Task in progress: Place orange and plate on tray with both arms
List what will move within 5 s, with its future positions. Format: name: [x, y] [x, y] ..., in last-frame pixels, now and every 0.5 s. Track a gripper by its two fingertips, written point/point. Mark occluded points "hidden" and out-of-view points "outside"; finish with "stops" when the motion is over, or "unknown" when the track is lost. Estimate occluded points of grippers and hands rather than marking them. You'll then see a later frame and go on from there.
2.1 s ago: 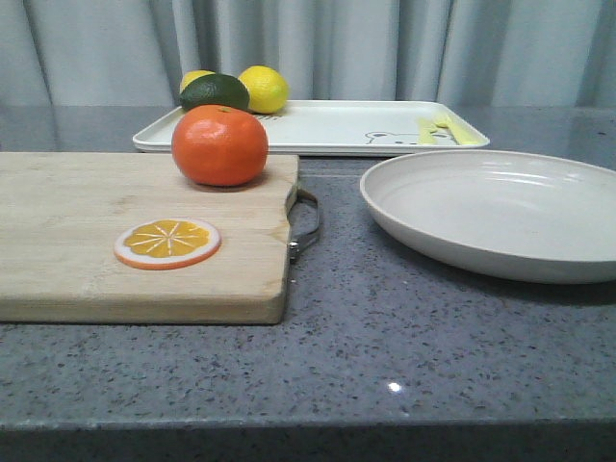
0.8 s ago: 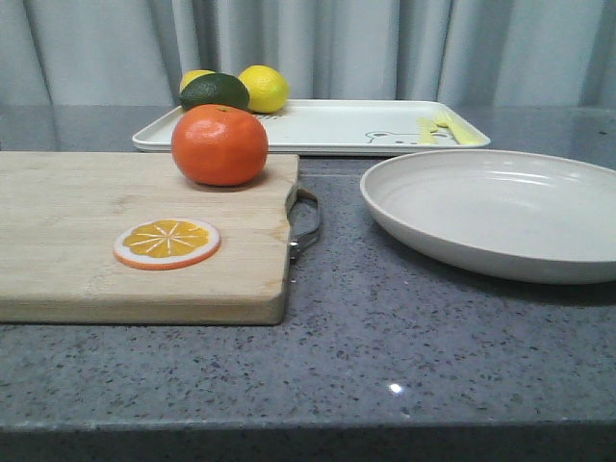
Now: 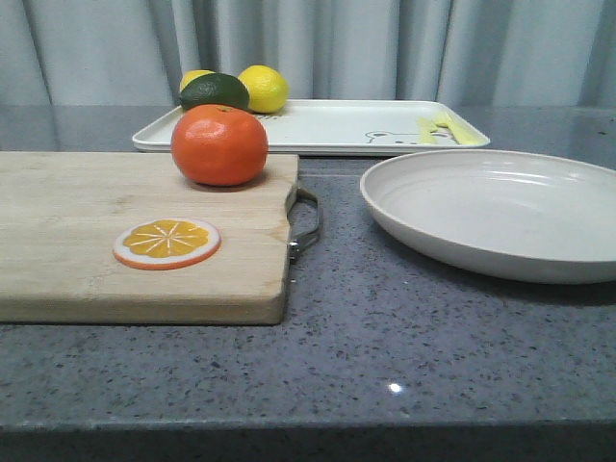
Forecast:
whole orange: [219, 145] [219, 145] [219, 145] [219, 145] [219, 145] [221, 146] [223, 146] [229, 147] [353, 113] [500, 160] [504, 182]
robot's left gripper: outside outside outside outside [170, 30]/[233, 16] [199, 125]/[260, 115] [206, 158]/[267, 147] [214, 160]/[269, 148] [349, 92]/[413, 73] [472, 181]/[550, 175] [467, 187]/[561, 183]

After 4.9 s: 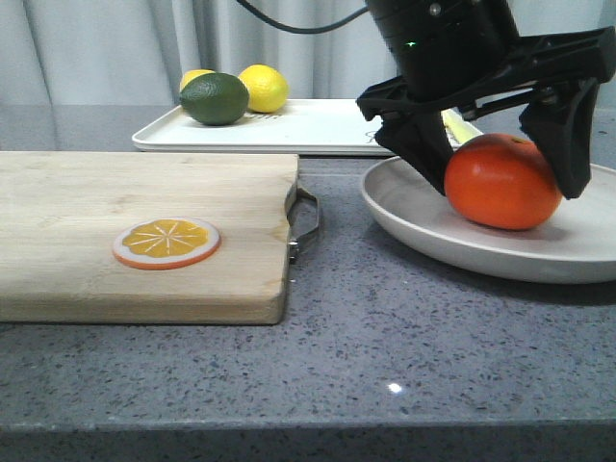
whole orange: [503, 182] [505, 184] [505, 184] [505, 184] [505, 184] [505, 184] [505, 184] [505, 184] [503, 183] [488, 183] [435, 132]
round off-white plate: [515, 215] [515, 215] [515, 215] [515, 215] [515, 215] [515, 215] [515, 215] [515, 215] [512, 215] [501, 216] [468, 156]
robot's left gripper: [467, 188]/[559, 184] [476, 133]/[570, 120] [517, 27]/[521, 26] outside outside outside outside outside outside outside outside
robot's right gripper: outside outside outside outside outside outside outside outside outside outside [584, 131]/[589, 133]

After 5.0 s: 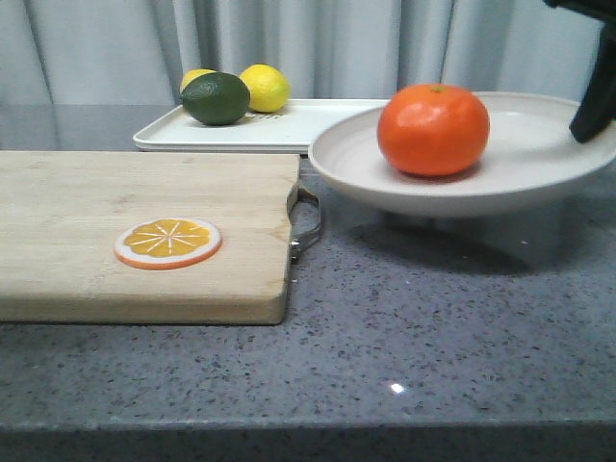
whole orange: [433, 130] [363, 74] [328, 70] [321, 94] [319, 105] [313, 105] stops
round off-white plate: [467, 154] [384, 98] [342, 89] [334, 107] [332, 119] stops
robot's right gripper: [583, 128]/[588, 129] [475, 67]/[479, 70] [420, 72]/[423, 74] [408, 104]/[411, 105] [399, 108]/[416, 117] [410, 50]/[430, 63] outside outside outside stops

